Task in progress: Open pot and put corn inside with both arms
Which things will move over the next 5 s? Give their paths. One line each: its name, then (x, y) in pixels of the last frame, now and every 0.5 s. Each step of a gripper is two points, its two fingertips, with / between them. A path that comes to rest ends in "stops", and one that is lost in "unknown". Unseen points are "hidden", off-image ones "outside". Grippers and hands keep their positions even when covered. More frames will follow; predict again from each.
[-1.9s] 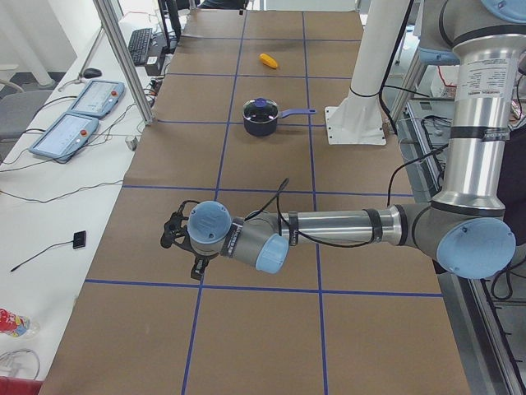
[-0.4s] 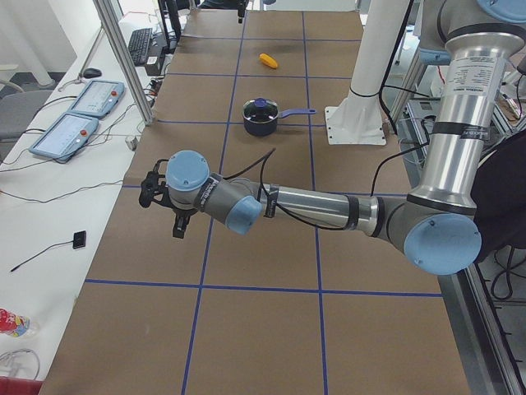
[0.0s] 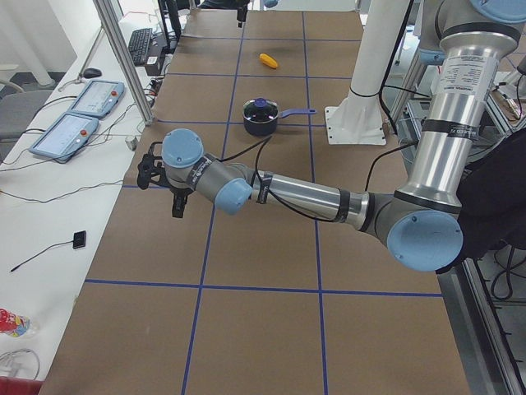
robot's left gripper: (180, 212)/(186, 184) (185, 185)/(189, 159) (197, 153)/(197, 129) (210, 121)/(207, 101) (226, 102)/(223, 84) (237, 97)/(234, 80) (240, 94)/(237, 78) (238, 93)/(235, 77) (238, 94)/(235, 77) stops
robot's right gripper: (242, 28)/(246, 22) (242, 31)/(247, 25) (245, 36)/(251, 31) (254, 43)/(260, 37) (259, 51)/(265, 44) (264, 59)/(269, 51) (268, 61)/(273, 53) (268, 64)/(273, 55) (267, 66)/(271, 57) (266, 65)/(270, 59) (266, 64)/(268, 61)

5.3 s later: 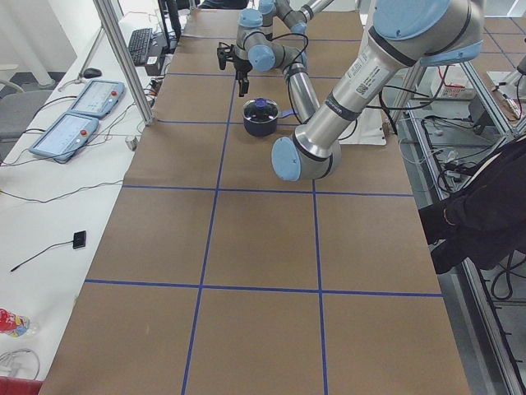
glass pot lid with blue knob: (261, 108) (261, 108) (261, 108) (261, 108) (261, 108) (261, 108) (261, 108) (261, 108) (263, 104) (261, 111) (254, 135)
yellow corn cob: hidden hidden hidden (253, 52) (253, 52) (252, 52) (252, 52) (252, 52) (250, 51) (244, 52) (242, 60)
robot's left gripper: (241, 97)/(238, 81) (242, 98)/(239, 83) (246, 101)/(243, 87) (252, 107)/(250, 93) (257, 110)/(256, 97) (260, 111)/(259, 98) (261, 112)/(260, 100) (261, 111)/(261, 102) (263, 106)/(262, 97) (261, 112)/(262, 102) (252, 133)/(255, 123)
robot's right gripper: (266, 64)/(268, 61) (262, 62)/(265, 58) (256, 57)/(259, 54) (252, 54)/(255, 51) (251, 53)/(254, 51) (251, 53)/(254, 51) (251, 53)/(254, 51) (251, 53)/(254, 51) (250, 54)/(253, 51) (242, 54)/(245, 52) (238, 60)/(241, 58)

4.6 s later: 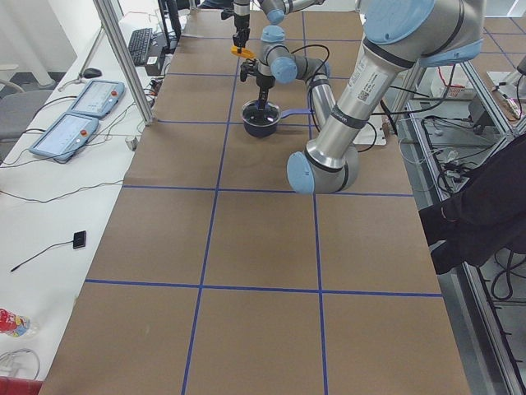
glass pot lid with blue knob: (261, 113) (252, 140) (246, 164) (245, 185) (244, 206) (244, 215) (245, 219) (246, 223) (245, 228) stops
yellow corn cob: (242, 53) (242, 62) (245, 73) (253, 85) (260, 97) (262, 107) (261, 115) stops
robot's left gripper: (260, 115)/(261, 105) (250, 138)/(254, 128) (241, 169)/(246, 158) (236, 197)/(243, 185) (239, 210)/(245, 197) (241, 217)/(248, 204) (242, 220)/(248, 207) (242, 225)/(249, 211) (241, 230)/(248, 216) stops
robot's right gripper: (240, 54)/(244, 52) (238, 62)/(242, 60) (243, 77)/(246, 74) (249, 90)/(253, 86) (259, 101)/(262, 97) (261, 108)/(264, 104) (259, 109)/(262, 105) (256, 109)/(262, 99) (249, 104)/(255, 94) (247, 102)/(253, 93) (241, 95)/(248, 87)

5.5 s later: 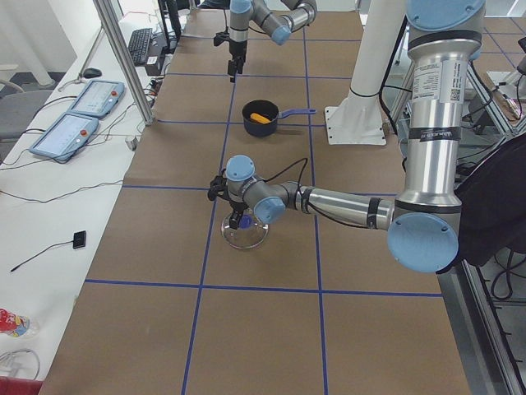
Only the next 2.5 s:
robot's left gripper: (233, 226)/(242, 206) (218, 239)/(230, 217) (211, 256)/(225, 233) (210, 264)/(224, 241) (205, 269)/(220, 243) (203, 257)/(217, 231)
robot's right gripper: (228, 73)/(235, 65) (224, 47)/(228, 40) (230, 31)/(233, 24) (239, 22)/(242, 15) (247, 20)/(249, 13) (247, 17)/(249, 11)

